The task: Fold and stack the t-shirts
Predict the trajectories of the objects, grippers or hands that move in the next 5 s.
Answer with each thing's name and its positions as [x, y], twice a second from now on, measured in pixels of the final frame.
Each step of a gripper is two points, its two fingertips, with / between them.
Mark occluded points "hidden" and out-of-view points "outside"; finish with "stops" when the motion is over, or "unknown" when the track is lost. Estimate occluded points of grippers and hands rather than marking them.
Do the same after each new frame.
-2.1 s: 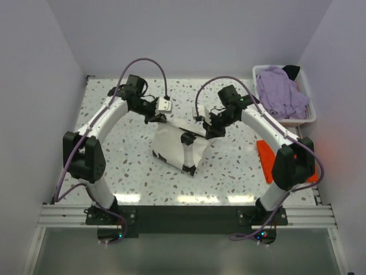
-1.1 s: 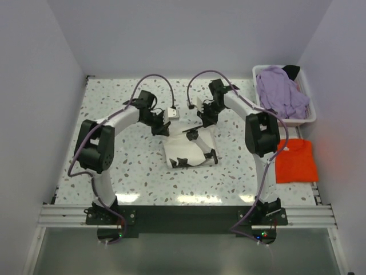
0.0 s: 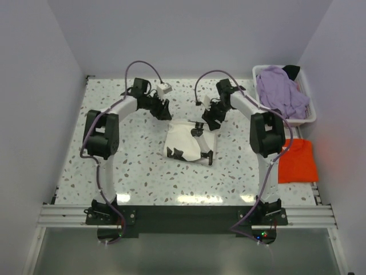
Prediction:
white t-shirt with black print: [190, 142] [190, 142] [190, 142] [190, 143] [185, 146] [186, 149] [186, 149] [185, 153] stops
robot's left gripper: [167, 113]/[172, 118] [163, 122]/[169, 124] [168, 133]/[173, 134] [172, 107]/[176, 115] [178, 123]/[179, 129] [182, 127]/[182, 135] [189, 125]/[189, 131] [190, 132]/[190, 132] [190, 136]/[190, 136] [189, 135]/[189, 135] [192, 132]/[192, 132]
robot's right gripper: [211, 129]/[214, 120] [208, 128]/[214, 123] [207, 129]/[212, 125] [206, 126]/[208, 124] [199, 129]/[201, 126] [203, 123]/[205, 123] [204, 125]/[205, 125] [204, 125]/[204, 125] [193, 130]/[193, 130] [188, 138]/[189, 138] [188, 139]/[189, 138]

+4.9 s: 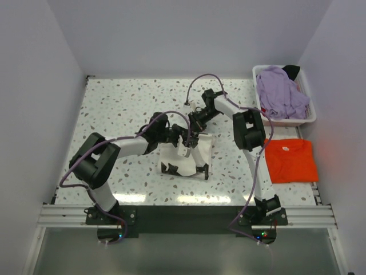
white t-shirt with black print: [186, 156] [186, 156] [187, 152] [188, 151] [188, 151] [188, 150] [190, 141] stops
robot's left gripper: [192, 132]/[192, 132] [194, 131]/[194, 131] [189, 119]/[188, 128] [168, 105]/[174, 115] [165, 119]/[171, 126] [167, 125]/[170, 128] [170, 118]/[170, 118] [168, 116]/[175, 120] [176, 151]/[180, 150] [172, 136]/[177, 141] [203, 152]/[203, 165]
robot's right gripper: [188, 139]/[189, 138] [189, 139]/[189, 139] [190, 130]/[194, 127] [204, 119]/[210, 114] [208, 133]/[211, 131] [212, 133]/[212, 133] [211, 124]/[212, 124] [205, 118]/[211, 114] [197, 158]/[200, 159] [210, 141]/[216, 141] [216, 140]/[225, 143]

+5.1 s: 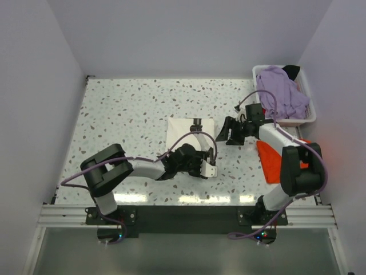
white t-shirt with black print: [191, 140] [191, 140] [194, 144] [198, 148] [213, 154] [240, 160] [259, 157] [270, 153] [276, 155] [278, 156] [282, 157]
robot's left gripper: [206, 156]/[206, 168] [210, 161]/[210, 161] [214, 155]/[214, 155] [214, 159]/[214, 159] [209, 150]/[208, 163] [196, 149]/[197, 171] [189, 151]/[189, 173] [184, 154]/[184, 177] [182, 155]/[182, 178] [183, 157]/[182, 179] [180, 155]/[180, 176]
robot's right gripper: [216, 140]/[225, 144] [213, 143]/[224, 149] [207, 136]/[215, 144] [202, 144]/[205, 148] [217, 148]/[217, 148] [245, 150]/[245, 149] [260, 148]/[261, 147] [271, 142]/[272, 142] [280, 145]/[281, 145] [290, 149]/[291, 149] [289, 148]/[305, 148]

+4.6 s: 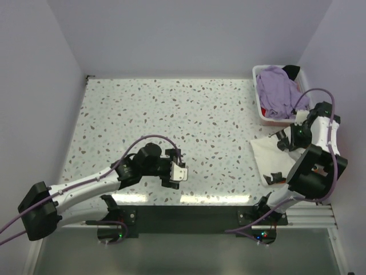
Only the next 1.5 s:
robot's left gripper: [183, 157]/[182, 179] [176, 149]/[178, 170] [147, 126]/[159, 135] [126, 133]/[141, 139]
robot's right gripper: [291, 150]/[292, 150] [289, 147]/[309, 146] [257, 126]/[276, 121] [210, 145]/[225, 136]

